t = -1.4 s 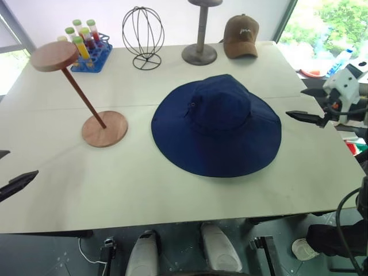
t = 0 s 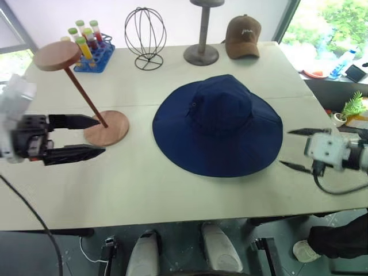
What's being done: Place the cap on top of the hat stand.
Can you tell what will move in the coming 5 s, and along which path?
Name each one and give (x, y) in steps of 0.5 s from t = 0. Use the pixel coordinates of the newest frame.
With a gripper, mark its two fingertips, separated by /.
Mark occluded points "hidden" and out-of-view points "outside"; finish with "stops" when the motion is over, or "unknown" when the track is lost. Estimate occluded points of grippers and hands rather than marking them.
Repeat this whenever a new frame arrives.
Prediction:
navy blue wide-brim hat: (217, 125) (217, 125) (215, 124) (210, 117) (195, 89) (180, 62) (166, 25) (111, 6) (67, 2) (34, 6) (31, 37)
left gripper: (101, 122)/(106, 150) (118, 121)/(120, 147) (120, 120)/(123, 147) (111, 119)/(117, 146) (83, 118)/(96, 143) (55, 116)/(75, 141) (26, 126)/(53, 147) (2, 131)/(30, 148) (1, 134)/(9, 149) outside outside
right gripper: (287, 132)/(279, 161) (271, 140)/(261, 169) (252, 141)/(246, 163) (237, 134)/(235, 144) (227, 84)/(226, 91) (216, 34)/(216, 39) (196, 6)/(196, 7) outside outside outside (87, 0)/(86, 0)

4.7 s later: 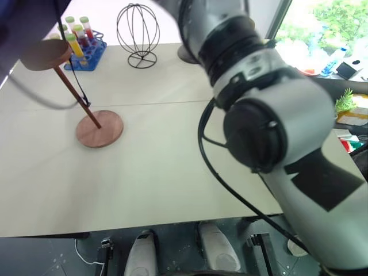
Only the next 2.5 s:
navy blue wide-brim hat: (24, 10) (40, 56) (67, 97) (76, 109) stops
right gripper: outside (91, 12)/(90, 13) (110, 66)/(110, 74) (128, 102)/(130, 120) (143, 109)/(142, 131) (157, 117)/(154, 142)

